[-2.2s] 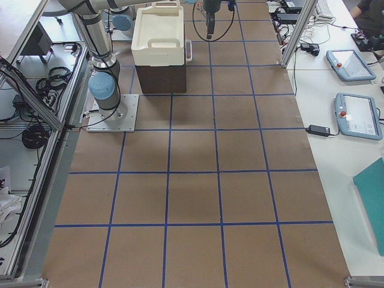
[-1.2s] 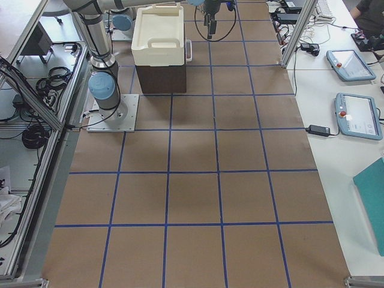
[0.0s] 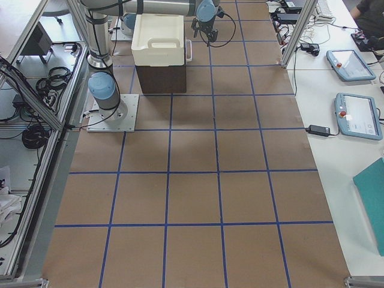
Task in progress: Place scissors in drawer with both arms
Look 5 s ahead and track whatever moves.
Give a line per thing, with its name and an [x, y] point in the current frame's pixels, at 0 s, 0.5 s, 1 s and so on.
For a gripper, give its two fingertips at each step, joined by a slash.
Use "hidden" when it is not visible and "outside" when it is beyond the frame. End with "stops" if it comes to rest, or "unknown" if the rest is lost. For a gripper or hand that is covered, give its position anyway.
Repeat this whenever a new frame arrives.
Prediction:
wooden drawer with white handle: [173, 53] [173, 53] [173, 53] [173, 53] [173, 53] [173, 53] [173, 53] [174, 53] [177, 53] [180, 53] [183, 53]
robot's left gripper: outside outside outside/[201, 1] [209, 6]/[199, 7] [208, 9]/[197, 10] [209, 8]/[199, 10] [209, 10]/[198, 11] [207, 11]/[198, 12] [205, 12]/[201, 12] [210, 6]/[206, 7] outside
robot's right gripper: [196, 38]/[208, 46] [192, 40]/[205, 47] [192, 41]/[205, 48] [190, 46]/[205, 50] [194, 48]/[208, 52] [190, 49]/[204, 54] [189, 51]/[203, 55] [190, 53]/[203, 57] [193, 52]/[207, 56] [197, 52]/[211, 55] [200, 52]/[215, 54]

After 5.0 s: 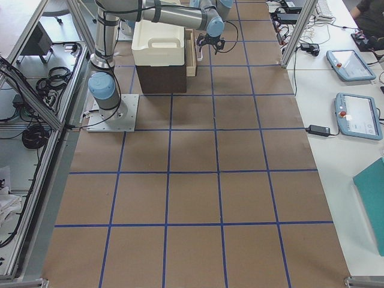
wooden drawer with white handle: [182, 53] [186, 53] [189, 53] [191, 53] [191, 53] [192, 53] [193, 54] [195, 54] [197, 54] stops
robot's right gripper: [200, 52]/[214, 54] [205, 51]/[219, 53] [211, 51]/[225, 51] [212, 51]/[227, 51] [209, 51]/[223, 52] [207, 53]/[222, 55] [209, 55]/[223, 56] [212, 54]/[226, 55] [216, 53]/[230, 54] [219, 53]/[234, 54] [221, 52]/[235, 53]

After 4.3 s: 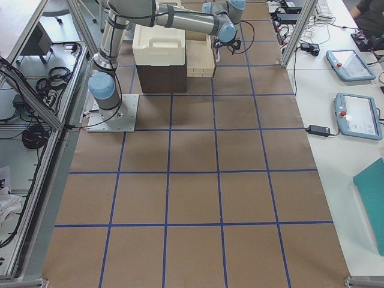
orange-handled scissors: hidden hidden hidden hidden hidden [204, 34] [202, 41] [200, 45] [199, 48] [198, 51] [198, 52]
robot's left gripper: outside outside outside [213, 4]/[208, 4] [209, 15]/[204, 14] [207, 30]/[202, 29] [204, 41]/[199, 40] [201, 44]/[196, 43] [201, 45]/[196, 45] [203, 46]/[193, 45] [207, 37]/[192, 37]
robot's right gripper: [217, 53]/[232, 54] [220, 52]/[235, 53] [221, 53]/[236, 54] [225, 50]/[240, 51] [230, 40]/[247, 42] [219, 33]/[236, 38] [215, 28]/[229, 37] [214, 29]/[224, 40] stops

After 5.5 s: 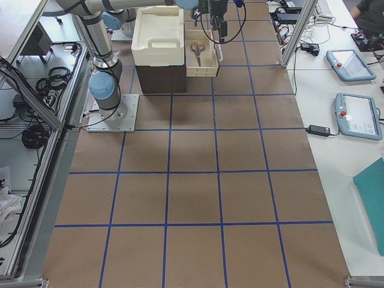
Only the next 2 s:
robot's left gripper: [213, 15]/[199, 18] outside/[200, 2] outside outside outside

